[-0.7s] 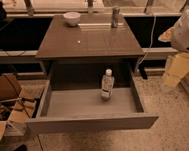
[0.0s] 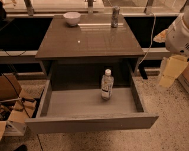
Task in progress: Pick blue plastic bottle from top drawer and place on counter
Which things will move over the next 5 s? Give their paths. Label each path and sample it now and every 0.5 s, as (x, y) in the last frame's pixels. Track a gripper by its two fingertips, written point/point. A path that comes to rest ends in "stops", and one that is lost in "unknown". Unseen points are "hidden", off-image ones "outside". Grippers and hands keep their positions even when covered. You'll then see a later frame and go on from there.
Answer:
clear plastic bottle with white cap: (107, 85) (107, 85) (107, 85) (107, 85) (107, 85) (108, 85) (108, 85) (112, 81) (123, 67) (128, 54) (129, 44)
robot gripper with yellow fingers: (160, 88)/(154, 40) (140, 93)/(142, 50) (123, 97)/(131, 61) (113, 97)/(123, 69) (107, 96)/(118, 72) (104, 93)/(114, 73) (105, 85)/(111, 74) (109, 76)/(113, 69) (119, 62)/(123, 55) (124, 48)/(127, 42) (124, 37)/(128, 30)

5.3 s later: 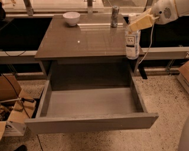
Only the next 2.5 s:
clear plastic bottle with white cap: (133, 37) (132, 37) (123, 35) (116, 32) (113, 27) (112, 29)
robot gripper with yellow fingers: (128, 29)/(131, 24) (127, 29)/(130, 23) (120, 26)/(123, 21) (113, 22)/(117, 18) (110, 19)/(113, 15) (106, 22)/(111, 17)

